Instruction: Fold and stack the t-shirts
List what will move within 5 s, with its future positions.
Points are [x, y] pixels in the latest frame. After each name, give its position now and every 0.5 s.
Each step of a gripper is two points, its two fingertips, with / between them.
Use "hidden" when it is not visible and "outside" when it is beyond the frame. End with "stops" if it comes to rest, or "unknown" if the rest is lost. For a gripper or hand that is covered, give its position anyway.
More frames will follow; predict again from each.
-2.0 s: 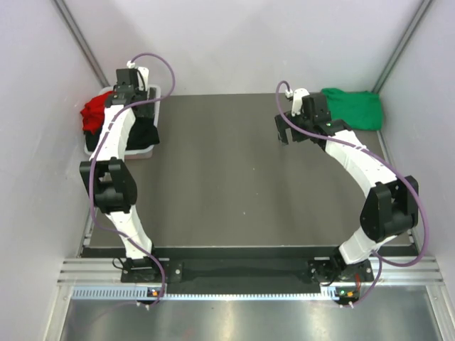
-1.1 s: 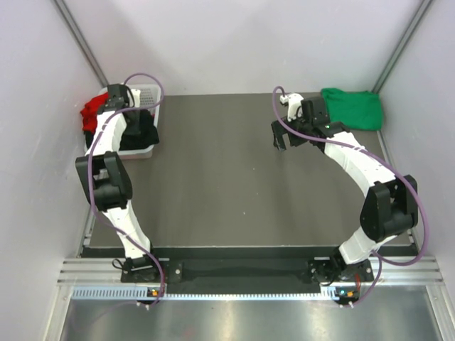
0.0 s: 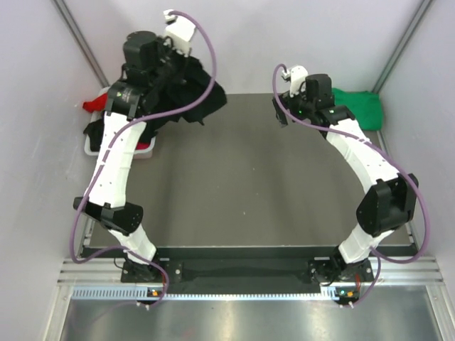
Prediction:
black t-shirt with blue print: [173, 99] [215, 106] [245, 98] [297, 115] [272, 164] [272, 166] [272, 166] [272, 166] [272, 163] [274, 144] [280, 117]
white laundry basket: [124, 121] [129, 122] [145, 127] [145, 127] [145, 127] [142, 127] [119, 126] stops
red t-shirt: [102, 105] [125, 110] [142, 118] [142, 118] [142, 118] [139, 118] [119, 121] stops
robot's left gripper: [185, 58]/[185, 58] [240, 74]/[240, 74] [274, 50]/[274, 50] [261, 36]/[261, 36] [208, 128]/[215, 134] [188, 123]/[195, 128] [163, 125]/[171, 129] [194, 113]/[205, 121] [195, 129]/[206, 135] [190, 125]/[201, 130] [178, 109]/[189, 114]
robot's right gripper: [278, 115]/[301, 104] [302, 111]/[327, 101] [322, 108]/[349, 102] [321, 112]/[347, 107] [321, 122]/[347, 117] [320, 125]/[345, 120] [317, 126]/[343, 120] [297, 172]/[311, 156] [300, 198]/[306, 180] [299, 168]/[299, 168] [291, 59]/[291, 58]

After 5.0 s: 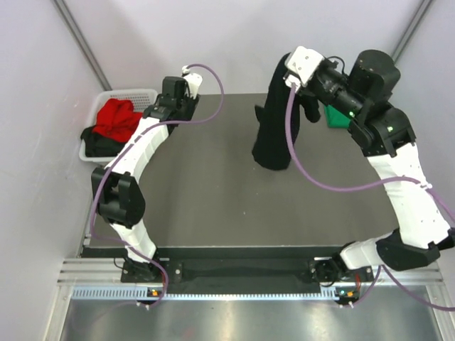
black t-shirt with blue print: [280, 115] [261, 138] [253, 148] [263, 169] [264, 171] [264, 171] [261, 169] [245, 155] [231, 151] [230, 158] [230, 158]
robot's left gripper: [177, 108]/[188, 113] [178, 109]/[180, 110] [176, 116]/[177, 116] [173, 126]/[175, 126] [168, 147]/[170, 147] [165, 150]/[168, 150] [166, 150]/[169, 150] [167, 147]/[169, 147] [162, 125]/[164, 125] [173, 117]/[179, 117] [202, 124]/[212, 126]
robot's right gripper: [290, 58]/[291, 57] [277, 58]/[278, 57] [293, 158]/[298, 144] [252, 135]/[258, 118] [227, 137]/[232, 123] [219, 145]/[224, 132] [223, 134]/[223, 134] [220, 75]/[220, 75] [213, 103]/[213, 103] [234, 144]/[237, 131] [250, 152]/[256, 143]

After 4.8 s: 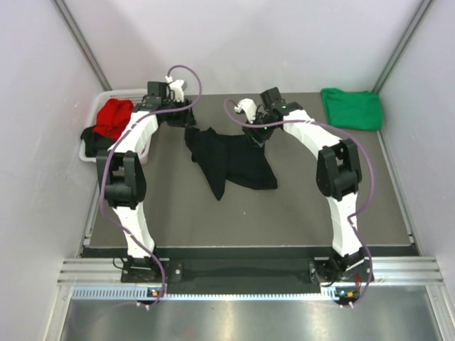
black t-shirt with blue print: [230, 158] [230, 158] [236, 148] [246, 117] [253, 143] [257, 156] [257, 156] [257, 155] [259, 152] stops
robot's left gripper: [186, 123]/[196, 124] [214, 134]/[222, 136] [212, 136]/[212, 136] [202, 88]/[202, 88] [191, 117]/[191, 118] [190, 112]/[195, 115] [204, 145]/[213, 150] [207, 141]/[207, 141] [200, 111]/[200, 111] [194, 99]/[194, 99] [194, 100]/[194, 100]
robot's right gripper: [251, 144]/[257, 135] [250, 154]/[256, 145] [254, 152]/[254, 152] [279, 93]/[279, 93] [299, 180]/[301, 173] [293, 149]/[297, 141] [277, 142]/[284, 134] [277, 149]/[280, 145] [283, 125]/[283, 125] [284, 179]/[294, 167] [282, 181]/[288, 172]

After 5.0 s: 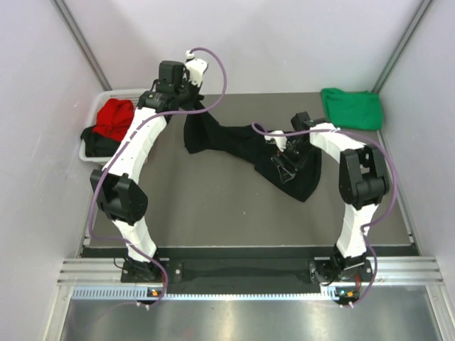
black t-shirt with blue print: [260, 149] [257, 145] [248, 145] [238, 152] [234, 157] [234, 158] [234, 158] [234, 158] [234, 158] [239, 149] [237, 141]
robot's left gripper: [193, 100]/[193, 100] [192, 99]/[192, 99] [172, 73]/[172, 73] [179, 71]/[179, 71] [187, 98]/[187, 98] [188, 101]/[188, 101] [189, 102]/[189, 102] [190, 102]/[190, 102] [193, 103]/[193, 103] [191, 87]/[191, 87] [190, 75]/[190, 75]
robot's right gripper: [283, 182]/[290, 172] [284, 160]/[284, 160] [311, 124]/[311, 124] [298, 125]/[305, 116] [294, 123]/[303, 114] [284, 141]/[292, 134] [289, 133]/[290, 132] [297, 140]/[307, 134] [300, 143]/[300, 143] [302, 117]/[302, 117] [286, 152]/[286, 152]

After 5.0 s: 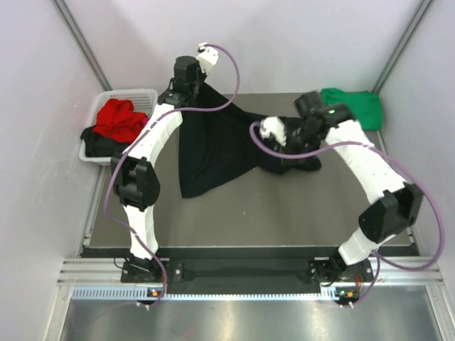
black t-shirt with blue print: [236, 141] [247, 151] [247, 152] [247, 152] [247, 152] [247, 152] [247, 152] [247, 152] [248, 154] [248, 155] [252, 155]
robot's left gripper: [190, 75]/[190, 75] [192, 77]/[192, 77] [196, 86]/[196, 86] [201, 89]/[201, 89] [203, 91]/[203, 91] [205, 94]/[205, 94] [206, 94]/[206, 94] [205, 94]/[205, 94] [203, 100]/[203, 100] [200, 106]/[200, 106] [196, 123]/[196, 123]
robot's right gripper: [285, 161]/[285, 160] [298, 133]/[303, 126] [314, 149]/[319, 147] [314, 155]/[319, 154] [312, 154]/[317, 153] [311, 154]/[315, 153] [310, 155]/[312, 155] [311, 153]/[311, 153] [319, 119]/[319, 119] [315, 142]/[315, 142] [321, 105]/[321, 105]

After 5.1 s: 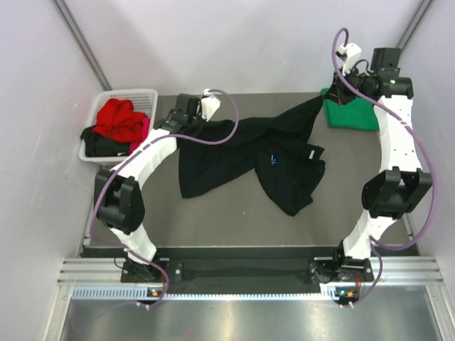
robot's left gripper: [193, 128]/[193, 128] [175, 135]/[183, 141] [191, 145]/[195, 152] [194, 157]/[198, 162] [195, 157]/[197, 161] [194, 149]/[197, 153] [194, 155]/[197, 159] [191, 154]/[195, 158] [191, 150]/[194, 153] stops
robot's right gripper: [323, 97]/[323, 97] [321, 109]/[321, 109] [323, 111]/[323, 111] [323, 113]/[323, 113] [323, 115]/[323, 115] [322, 116]/[322, 116] [321, 119]/[321, 118] [321, 120]/[321, 120] stops

